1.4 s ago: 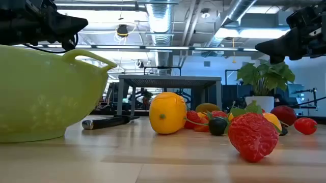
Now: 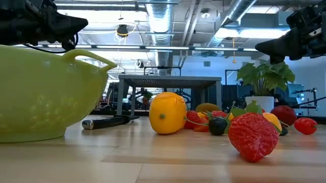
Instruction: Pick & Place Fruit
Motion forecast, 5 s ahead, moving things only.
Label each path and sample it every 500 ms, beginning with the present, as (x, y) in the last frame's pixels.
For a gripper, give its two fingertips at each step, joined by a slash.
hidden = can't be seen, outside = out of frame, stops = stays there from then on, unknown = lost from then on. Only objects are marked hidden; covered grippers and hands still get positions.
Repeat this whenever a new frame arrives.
green colander: (43, 93) (43, 93) (43, 93) (43, 93) (43, 93) (43, 93) (43, 93) (43, 93) (42, 93) (38, 90) (91, 28)
robot's left gripper: (88, 23)/(88, 23) (86, 9)/(85, 9) outside outside outside (118, 34)/(104, 20) (106, 71)/(92, 62) (92, 88)/(75, 79) (83, 100)/(69, 93) (78, 96)/(77, 96) (125, 51)/(124, 50)
robot's right gripper: (256, 48)/(255, 49) (260, 12)/(260, 13) (257, 16)/(256, 17) (256, 21)/(255, 22) (256, 21)/(255, 22) (256, 21)/(255, 22) (255, 22)/(254, 23) stops

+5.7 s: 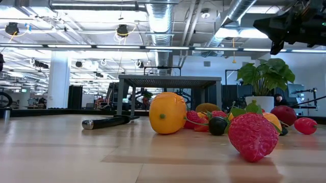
green colander: hidden hidden (171, 47) (168, 59) (165, 65) (168, 65) (169, 66) stops
robot's left gripper: outside (172, 15)/(172, 15) (164, 49)/(165, 49) (156, 65)/(156, 65) (153, 70)/(154, 70) (156, 71)/(157, 70) (157, 72)/(158, 71) (157, 71)/(162, 68) (148, 31)/(152, 26) outside outside
robot's right gripper: (253, 24)/(253, 25) (253, 25)/(252, 26) (251, 35)/(251, 36) stops

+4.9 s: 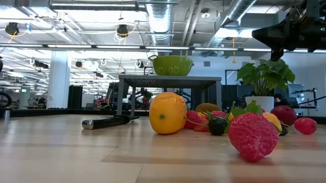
robot's left gripper: outside outside (122, 18)/(117, 11) (124, 44)/(122, 41) (122, 55)/(122, 53) (116, 65)/(116, 64) (113, 70)/(113, 68) (116, 60)/(114, 57) (133, 77)/(132, 75) stops
robot's right gripper: (251, 34)/(251, 35) (251, 34)/(251, 35) (253, 32)/(252, 33) (256, 21)/(255, 22) (247, 18)/(247, 18) (224, 9)/(224, 9) (231, 46)/(231, 46) (272, 63)/(272, 63) (289, 66)/(289, 66) (276, 72)/(282, 74) (273, 93)/(280, 91)

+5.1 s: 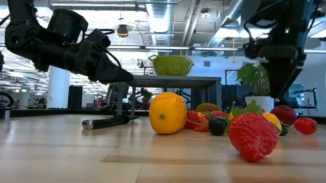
dark red plum: (283, 116) (283, 116) (284, 116) (284, 116) (273, 105) (228, 60) (189, 30) (176, 39) (173, 50) (174, 56) hidden
robot's right gripper: (273, 99)/(280, 97) (276, 118)/(283, 116) (276, 125)/(284, 123) (278, 124)/(283, 123) (278, 119)/(281, 119) (217, 57)/(218, 65) (179, 20)/(182, 28) (166, 38)/(171, 44) (166, 54)/(171, 59) (167, 56)/(173, 61) (167, 55)/(174, 61)

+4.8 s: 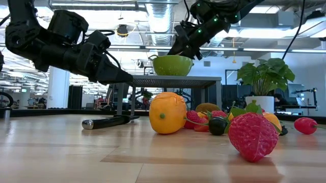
robot's right gripper: (167, 56)/(173, 61) (169, 35)/(175, 43) (215, 39)/(219, 45) (273, 53)/(272, 57) outside/(322, 83) outside outside outside outside outside (322, 117)/(319, 122)

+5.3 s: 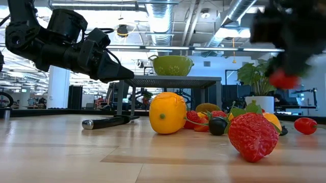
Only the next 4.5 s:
red strawberry: (285, 79) (208, 39) (183, 34) hidden hidden hidden hidden hidden hidden hidden
robot's right gripper: (283, 74)/(276, 86) (184, 17)/(184, 25) (176, 32)/(179, 37) (176, 57)/(180, 60) (175, 53)/(180, 59) (185, 29)/(187, 35) (235, 60)/(235, 63) (272, 81)/(271, 83) (289, 82)/(288, 90) (303, 126)/(301, 126)

